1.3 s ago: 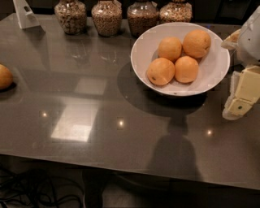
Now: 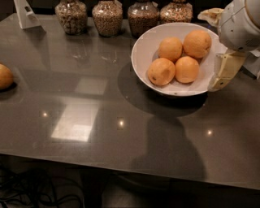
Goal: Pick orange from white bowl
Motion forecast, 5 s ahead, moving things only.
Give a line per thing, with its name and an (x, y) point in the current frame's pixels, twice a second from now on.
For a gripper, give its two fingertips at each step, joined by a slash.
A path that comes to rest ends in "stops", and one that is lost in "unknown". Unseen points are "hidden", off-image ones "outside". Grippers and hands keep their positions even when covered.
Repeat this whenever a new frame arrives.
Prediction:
robot gripper: (198, 17)/(210, 90) (193, 13)/(210, 84) (188, 9)/(210, 79) (185, 7)/(210, 74) (186, 11)/(212, 67) (186, 15)/(214, 61) (185, 17)/(212, 59) (183, 19)/(209, 59) (183, 24)/(205, 60) (184, 30)/(202, 61) (184, 33)/(202, 61)

